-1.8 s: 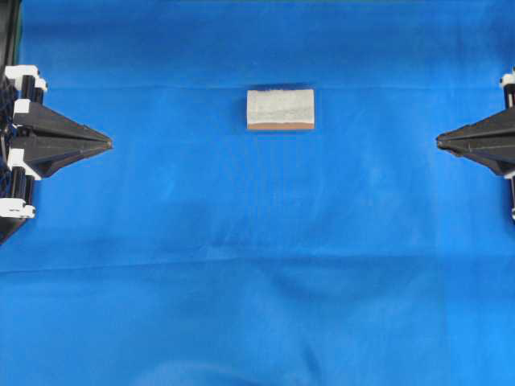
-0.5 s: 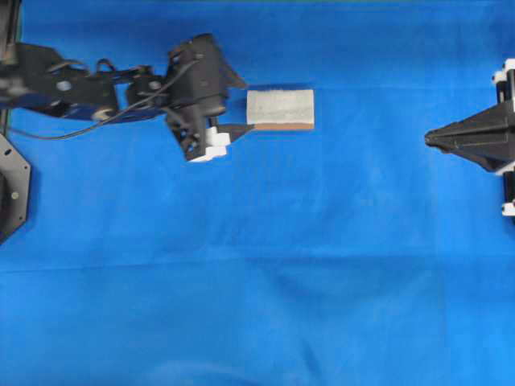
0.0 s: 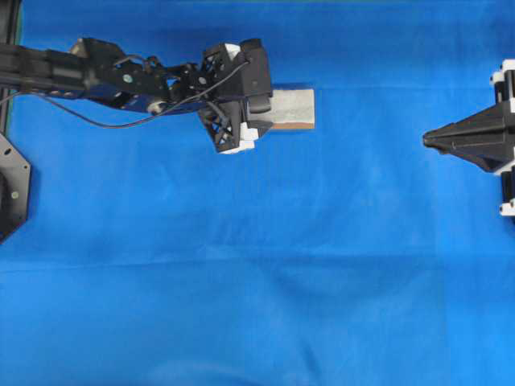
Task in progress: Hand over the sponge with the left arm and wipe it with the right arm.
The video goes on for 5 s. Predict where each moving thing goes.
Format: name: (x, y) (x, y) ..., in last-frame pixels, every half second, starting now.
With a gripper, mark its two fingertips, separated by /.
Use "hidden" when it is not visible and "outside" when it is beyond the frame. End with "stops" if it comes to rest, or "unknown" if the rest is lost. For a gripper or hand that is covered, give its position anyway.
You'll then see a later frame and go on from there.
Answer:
grey and orange sponge: (280, 109) (282, 110) (285, 130) (289, 151) (288, 162) (286, 166) (284, 168) (282, 170) (279, 169) (279, 165) (280, 170)
robot's left gripper: (268, 79)/(275, 129) (268, 89)/(274, 127) (268, 100)/(271, 119) (277, 138)/(280, 159) (275, 156)/(278, 178) (275, 157)/(277, 178) (274, 162)/(276, 182) (275, 164)/(276, 182) (277, 158)/(278, 190) (233, 141)/(233, 198) (203, 135)/(202, 194)
robot's right gripper: (431, 151)/(430, 132) (430, 151)/(429, 132) (428, 152)/(427, 134) (421, 155)/(420, 137) (371, 172)/(369, 140) (307, 197)/(305, 136) (286, 195)/(286, 138) (284, 188)/(284, 146) (287, 179)/(287, 151) (293, 177)/(292, 149) (294, 177)/(294, 150)

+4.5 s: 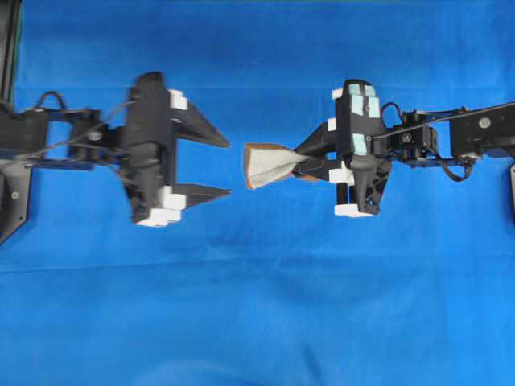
grey and orange sponge: (279, 165) (280, 170) (282, 175) (285, 167) (299, 108) (282, 184) (283, 237) (290, 174) (294, 144) (286, 233) (284, 204)
robot's left gripper: (233, 141)/(233, 198) (203, 135)/(202, 194) stops
robot's right gripper: (293, 177)/(292, 149) (294, 177)/(294, 150) (291, 196)/(292, 173) (295, 168)/(299, 146) (305, 117)/(312, 96) (292, 210)/(294, 188) (292, 249)/(292, 225) (300, 154)/(304, 133) (299, 152)/(304, 130) (295, 255)/(294, 231) (290, 227)/(291, 204)

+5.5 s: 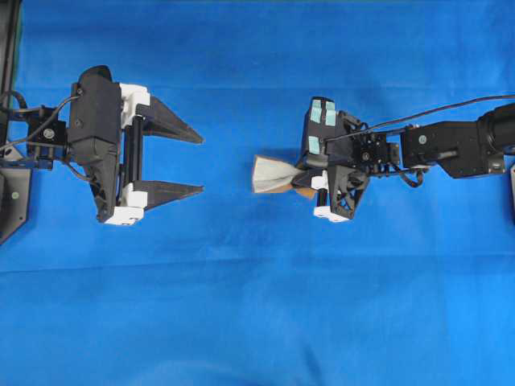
robot's left gripper: (202, 136)/(201, 194) (202, 136)/(201, 194) (202, 138)/(201, 196) (201, 139)/(200, 197) (200, 139)/(199, 197) (177, 134)/(174, 193) (103, 125)/(97, 188) (71, 136)/(64, 195) stops
robot's right gripper: (294, 186)/(297, 164) (293, 186)/(296, 164) (290, 197)/(296, 150) (295, 190)/(300, 136) (310, 192)/(312, 131) (339, 181)/(341, 117) (438, 160)/(443, 91) (469, 171)/(473, 107) (466, 173)/(469, 110) (466, 173)/(469, 110) unknown

